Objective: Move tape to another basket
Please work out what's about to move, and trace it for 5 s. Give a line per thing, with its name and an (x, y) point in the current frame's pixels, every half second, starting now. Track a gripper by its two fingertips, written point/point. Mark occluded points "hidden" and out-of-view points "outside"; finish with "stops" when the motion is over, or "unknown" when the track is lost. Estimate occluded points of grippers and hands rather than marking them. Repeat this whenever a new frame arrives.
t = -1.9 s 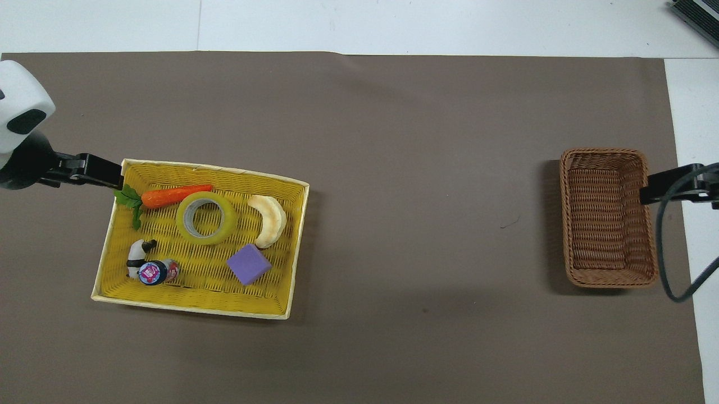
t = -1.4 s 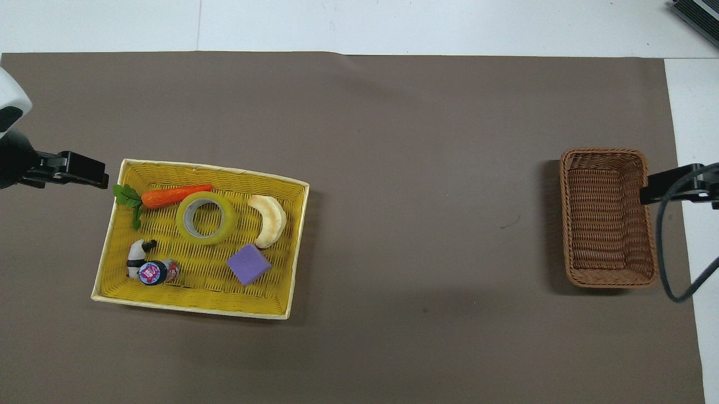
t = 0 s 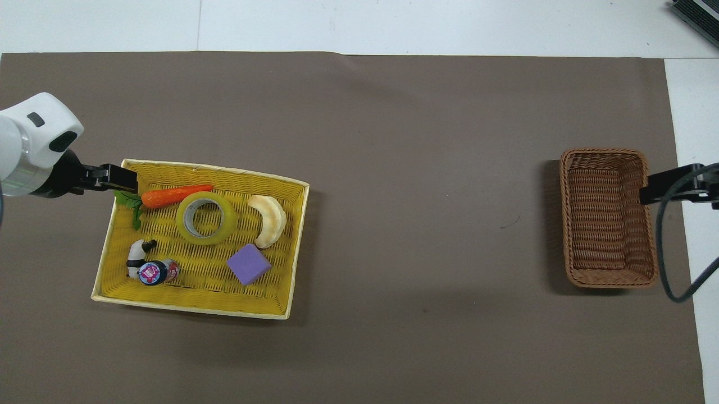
yellow tape roll: (207, 218) (207, 218) (207, 218) (207, 220) (200, 214) (216, 203) (268, 198) (314, 196) (333, 193) (344, 189) (346, 184)
robot's left gripper: (132, 186)/(81, 188) (173, 199)/(129, 201) (201, 213)/(162, 215) (196, 223)/(180, 224) (184, 221)/(175, 222) (192, 204)/(183, 207) (266, 206)/(257, 209) (300, 200)/(292, 204) (320, 200)/(312, 204) (332, 197)/(324, 201) (335, 179)/(305, 199)
robot's right gripper: (713, 201)/(646, 197) (713, 201)/(646, 197) outside/(652, 193) (689, 165)/(623, 164) (604, 160)/(544, 157) (474, 150)/(423, 142) (401, 167)/(354, 154) (370, 189)/(326, 181) (378, 190)/(335, 188) (376, 190)/(338, 188) (364, 185)/(355, 184)

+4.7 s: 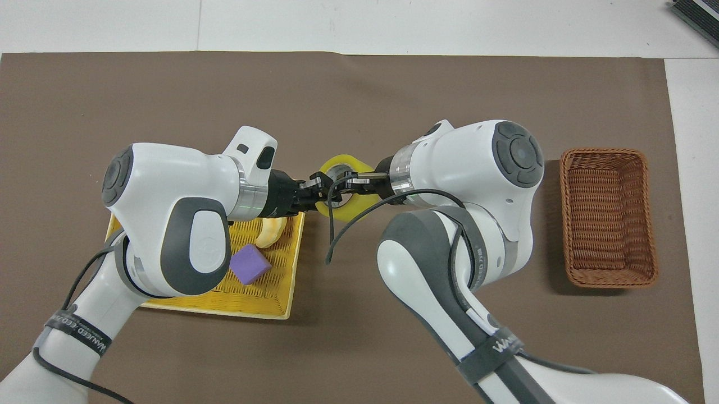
yellow tape roll: (348, 187) (345, 182) (384, 163) (513, 155) (576, 191) (598, 209) (609, 219) stops
robot's left gripper: (337, 194)/(322, 202) (325, 169)/(293, 194) (259, 166)/(223, 191) (190, 173)/(139, 186) (101, 194)/(39, 196) (93, 200)/(30, 202) stops
robot's right gripper: (370, 190)/(343, 188) (360, 184)/(359, 184) (398, 165)/(398, 165) (521, 158)/(521, 158) (588, 200)/(588, 200) (615, 217)/(615, 217) (614, 224)/(611, 224) (635, 215)/(610, 208) (658, 177)/(623, 175) (659, 159)/(613, 159) (671, 179)/(612, 177)

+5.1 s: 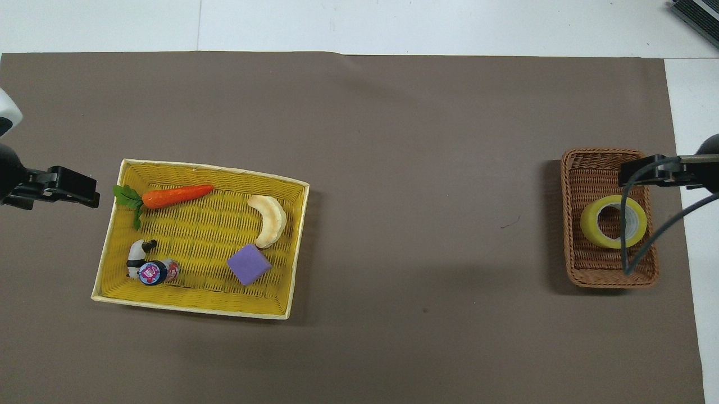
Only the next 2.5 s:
robot's right gripper: (688, 181)/(624, 179) (703, 182)/(636, 180) (713, 197)/(643, 195) (718, 212)/(649, 209) (718, 210)/(648, 208) unknown

